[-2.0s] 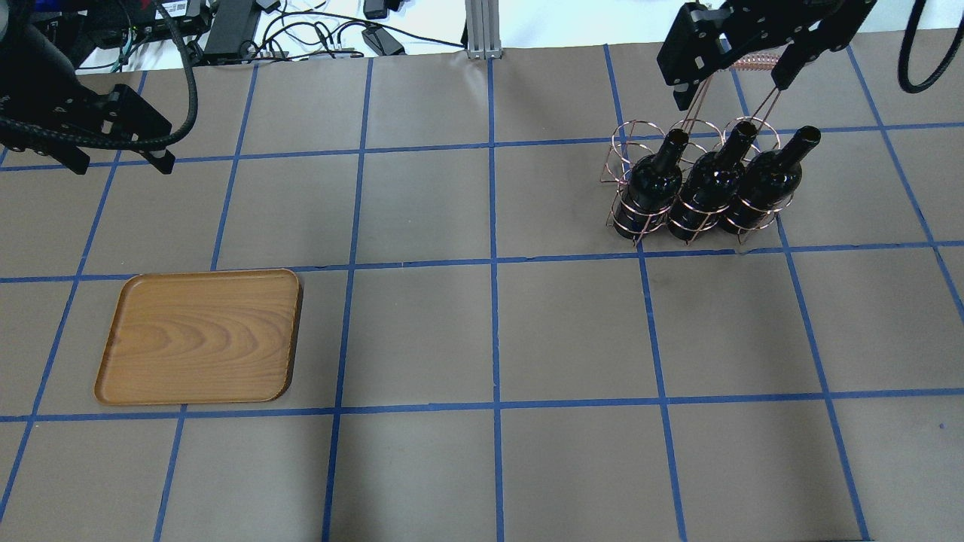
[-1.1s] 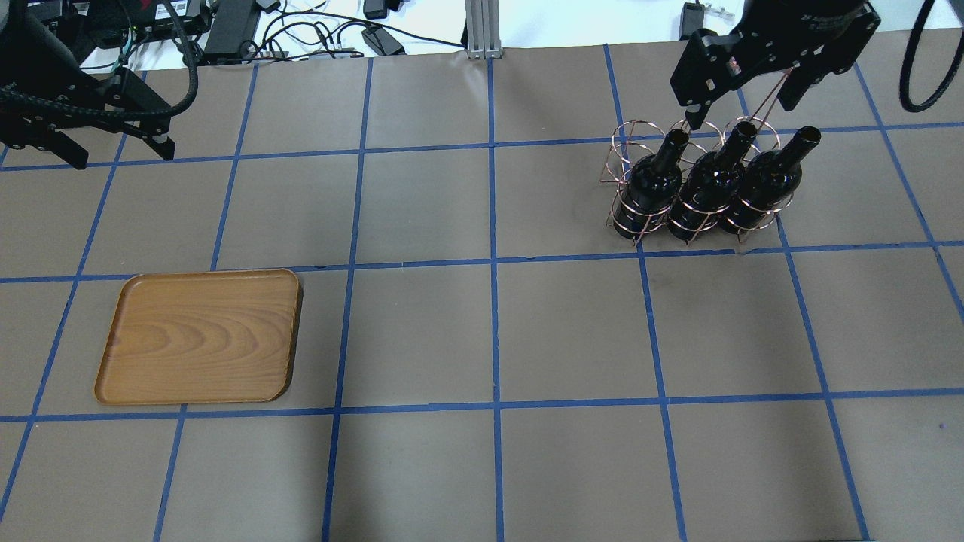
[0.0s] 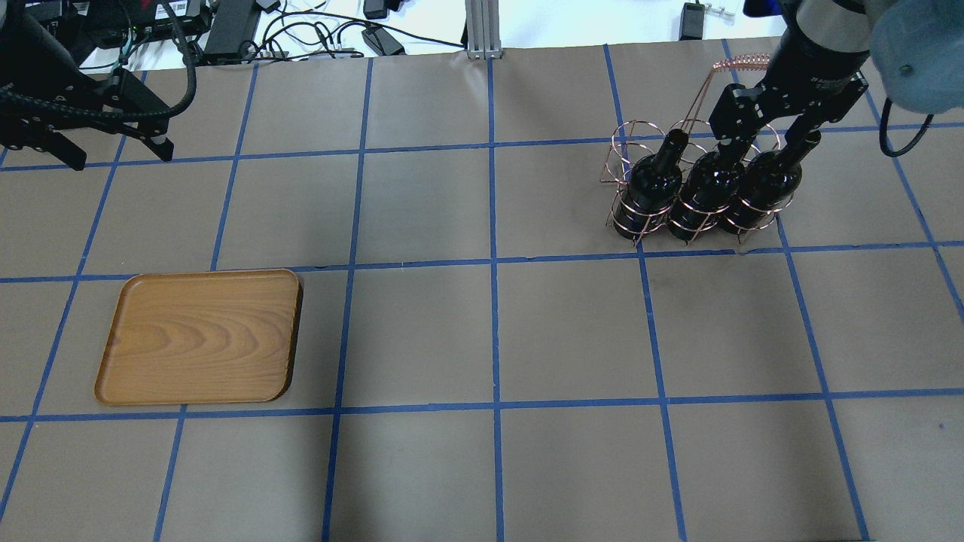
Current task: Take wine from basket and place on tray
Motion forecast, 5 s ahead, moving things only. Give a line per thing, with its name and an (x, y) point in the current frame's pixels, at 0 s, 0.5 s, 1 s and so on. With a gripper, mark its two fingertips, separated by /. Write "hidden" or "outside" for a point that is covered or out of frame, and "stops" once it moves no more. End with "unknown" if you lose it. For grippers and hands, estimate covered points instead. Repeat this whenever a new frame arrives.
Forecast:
dark wine bottle: (711, 184) (711, 184) (711, 184) (711, 184) (711, 184) (745, 151) (730, 176) (600, 223) (469, 269) (450, 271) (450, 271)
robot's left gripper: (86, 162)/(167, 154) (85, 162)/(167, 154) (84, 162)/(166, 154) (84, 160)/(166, 151) (83, 160)/(165, 150) (77, 161)/(160, 152) (69, 166)/(152, 154) stops
robot's right gripper: (719, 149)/(780, 140) (713, 152)/(767, 145) (713, 149)/(758, 143) (716, 150)/(752, 145) (723, 148)/(746, 145) (765, 88)/(793, 85) (743, 124)/(778, 123) (519, 193)/(549, 194) (435, 237)/(460, 237) (428, 247)/(452, 246) (412, 208)/(474, 202)

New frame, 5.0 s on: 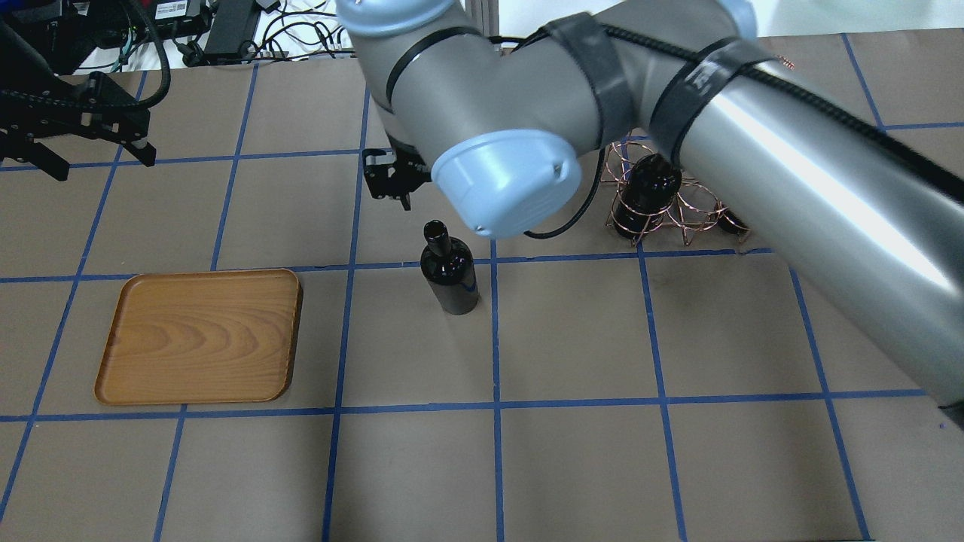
dark wine bottle: (450, 271) (450, 271) (450, 271) (450, 271) (450, 271) (450, 267) (392, 278) (246, 306) (174, 321) (147, 320) (160, 312)
robot's left gripper: (68, 172)/(149, 160) (122, 163)/(201, 147) (283, 164)/(355, 147) (399, 212)/(466, 199) (418, 235)/(471, 228) (430, 236)/(454, 233) (351, 248)/(376, 247) (197, 271)/(223, 272) (86, 293)/(111, 293) (87, 287)/(111, 286) (93, 283)/(116, 283)
robot's right gripper: (415, 202)/(480, 196) (566, 124)/(650, 107) (658, 116)/(746, 98) (662, 148)/(748, 131) (662, 156)/(748, 139) (663, 162)/(749, 146) (668, 167)/(755, 151) (673, 170)/(761, 157) (701, 163)/(787, 154) (710, 171)/(796, 164) (706, 179)/(795, 172)

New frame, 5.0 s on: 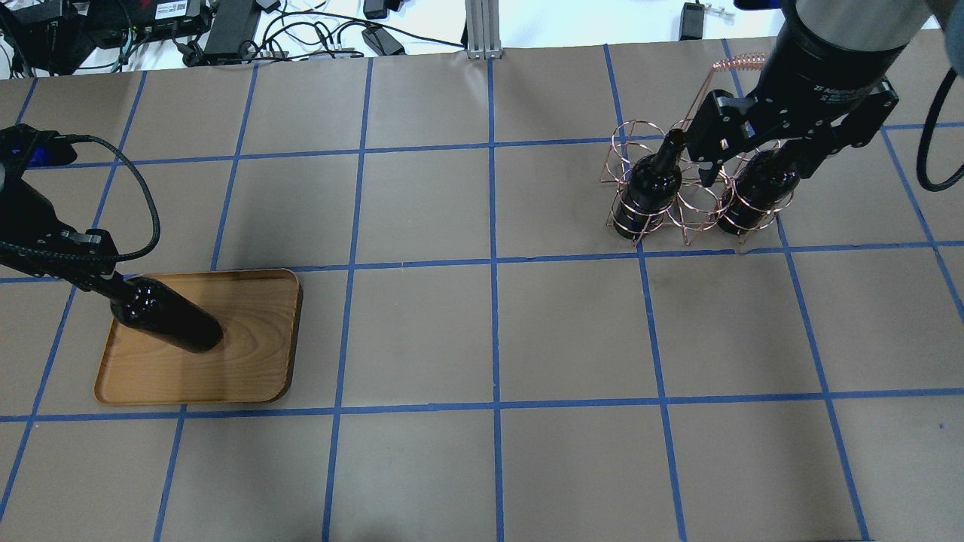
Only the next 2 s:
robot's left gripper: (93, 283)/(117, 283) (61, 273)/(127, 271) (64, 195)/(143, 184) (206, 152)/(288, 136) (254, 162)/(337, 150)
robot's right gripper: (705, 179)/(794, 172) (675, 179)/(762, 168) (687, 151)/(775, 140) stops

